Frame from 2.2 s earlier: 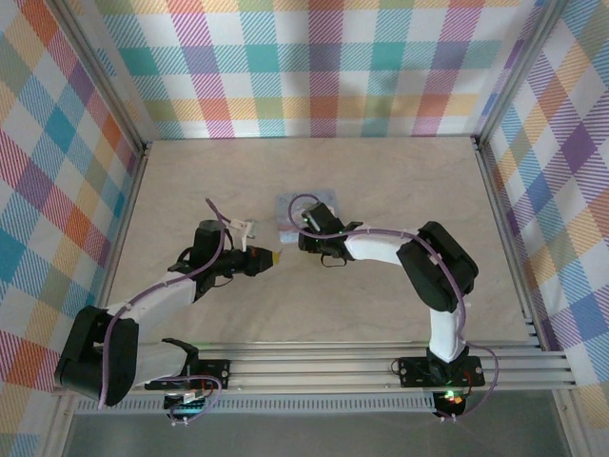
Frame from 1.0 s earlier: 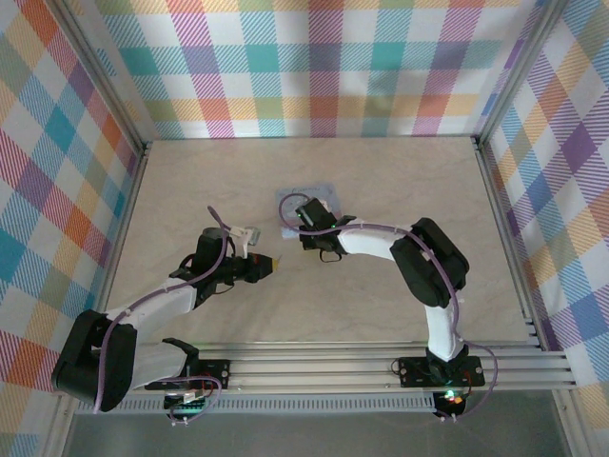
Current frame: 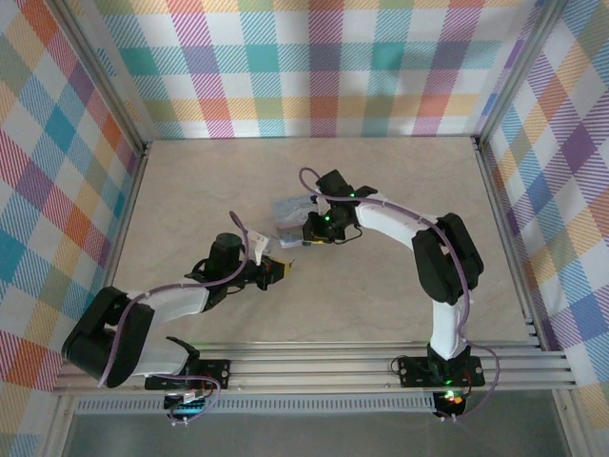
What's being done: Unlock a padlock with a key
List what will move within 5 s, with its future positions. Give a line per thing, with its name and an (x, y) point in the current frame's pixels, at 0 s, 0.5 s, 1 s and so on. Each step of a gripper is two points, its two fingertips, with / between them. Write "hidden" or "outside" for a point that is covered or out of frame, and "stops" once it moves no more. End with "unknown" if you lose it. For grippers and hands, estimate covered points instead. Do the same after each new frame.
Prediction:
small metal key: (292, 262) (295, 256) (297, 251) (299, 249) (304, 248) (304, 248) (304, 248) (305, 246) stops
robot's left gripper: (290, 265)/(290, 265) (295, 255)/(295, 255) (297, 250)/(297, 250) (298, 252)/(298, 252) (303, 252)/(303, 252) (302, 251)/(302, 251) (303, 249)/(303, 249) (303, 248)/(303, 248) (306, 248)/(306, 248) stops

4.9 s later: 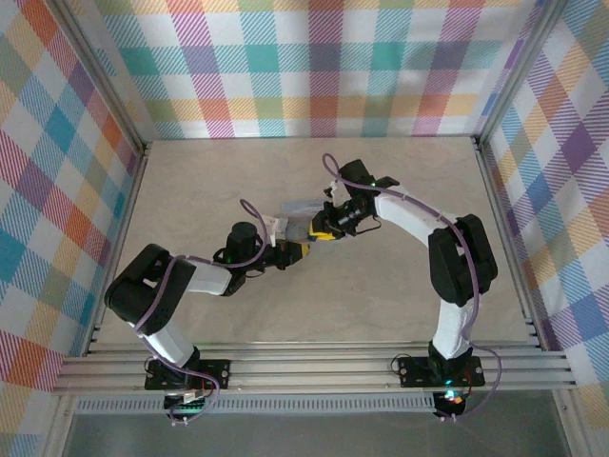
robot's right gripper: (313, 231)/(317, 232) (315, 234)/(319, 235) (315, 232)/(319, 233) (316, 232)/(320, 234) (317, 232)/(321, 234) (319, 234)/(323, 235) (316, 247)/(326, 250) (322, 245)/(336, 251) (315, 241)/(330, 249) (310, 234)/(325, 243) (305, 233)/(319, 240)

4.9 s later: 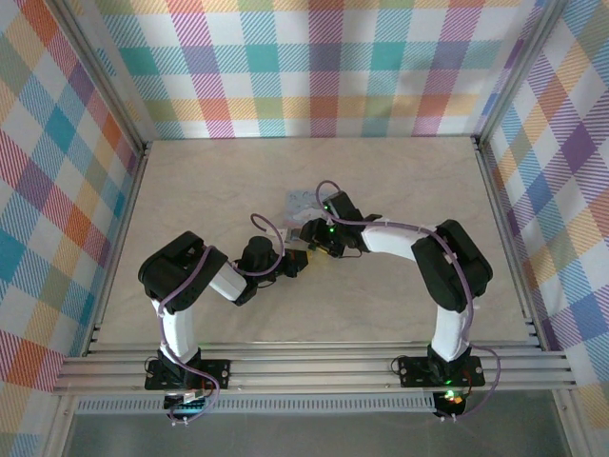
robot's left gripper: (312, 253)/(312, 253) (311, 252)/(311, 252) (309, 252)/(310, 253) (294, 246)/(302, 248) (301, 251)/(309, 253) (298, 246)/(306, 249) (304, 253)/(311, 257) (308, 259)/(313, 262) (311, 259)/(314, 260) (314, 258)/(314, 258) (316, 259)/(316, 259)
robot's right gripper: (305, 233)/(320, 241) (309, 236)/(317, 239) (311, 238)/(313, 239) (311, 238)/(313, 239) (311, 238)/(313, 239) (315, 242)/(317, 243) (315, 242)/(317, 243) (315, 242)/(317, 243) (314, 242)/(316, 243) (315, 240)/(317, 241) (308, 243)/(321, 250)

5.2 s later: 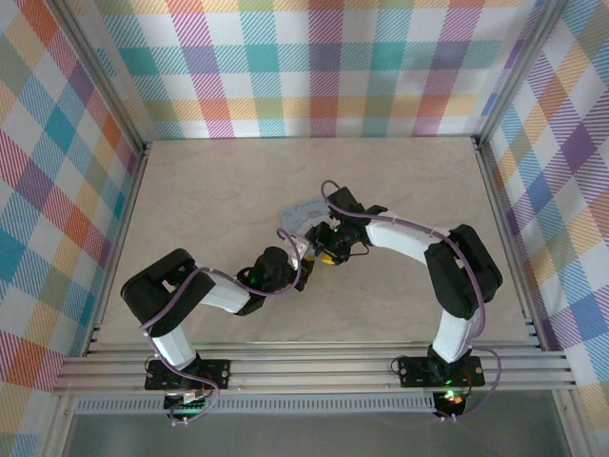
robot's left gripper: (316, 258)/(316, 258) (316, 260)/(316, 260) (315, 261)/(315, 261) (316, 261)/(316, 261) (315, 260)/(315, 260) (313, 261)/(313, 261) (312, 255)/(314, 255) (304, 250)/(311, 251) (310, 256)/(316, 256) (318, 254)/(318, 254) (326, 259)/(326, 259)
robot's right gripper: (307, 244)/(322, 252) (320, 247)/(335, 257) (317, 242)/(329, 254) (318, 242)/(328, 252) (316, 241)/(323, 247) (315, 242)/(320, 245) (316, 240)/(320, 243) (317, 242)/(321, 245) (318, 241)/(322, 245) (319, 241)/(322, 244) (323, 245)/(327, 249)

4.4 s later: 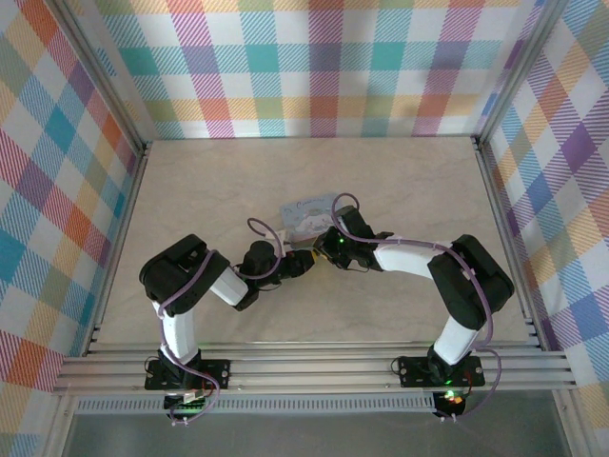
small blue padlock: (317, 252) (320, 253) (323, 254) (325, 256) (324, 259) (324, 261) (324, 261) (325, 260) (325, 253) (324, 252) (330, 246)
small metal key: (316, 260) (318, 261) (320, 262) (322, 264) (321, 266) (321, 267) (321, 267) (323, 266) (323, 258) (322, 256) (326, 249)
robot's left gripper: (315, 255)/(319, 255) (323, 259)/(323, 259) (326, 261)/(326, 261) (323, 262)/(323, 262) (322, 264)/(322, 264) (320, 263)/(320, 263) (314, 258)/(321, 265) (294, 254)/(307, 261) (285, 253)/(299, 260) stops
robot's right gripper: (318, 241)/(322, 245) (321, 244)/(325, 248) (320, 245)/(330, 253) (319, 244)/(334, 256) (317, 246)/(329, 255) (317, 253)/(323, 257) (322, 257)/(322, 257) (331, 251)/(331, 252) (330, 245)/(330, 246) (328, 244)/(329, 244) (334, 239)/(334, 239)

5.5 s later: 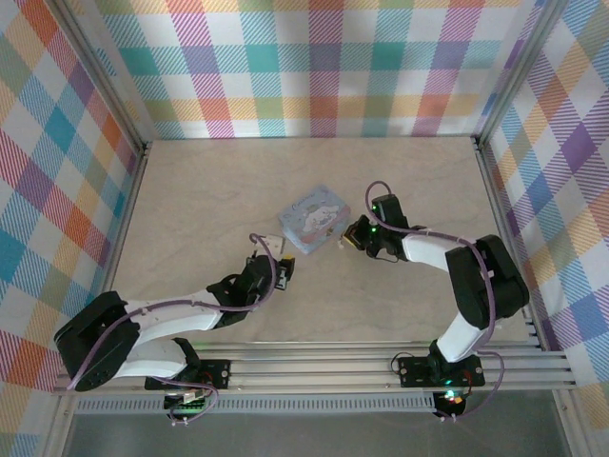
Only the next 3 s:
small blue padlock: (344, 240) (328, 262) (312, 284) (303, 297) stops
small metal key: (340, 244) hidden hidden hidden hidden hidden (296, 287)
robot's left gripper: (274, 250)/(290, 255) (221, 238)/(257, 236) (208, 259)/(243, 251) (217, 250)/(251, 249) (191, 231)/(226, 230) (181, 236)/(216, 232) (193, 219)/(226, 218)
robot's right gripper: (348, 231)/(348, 231) (340, 245)/(341, 245) (300, 292)/(301, 292) (312, 265)/(342, 260) (413, 234)/(450, 240) (421, 226)/(454, 233) (414, 217)/(447, 221)

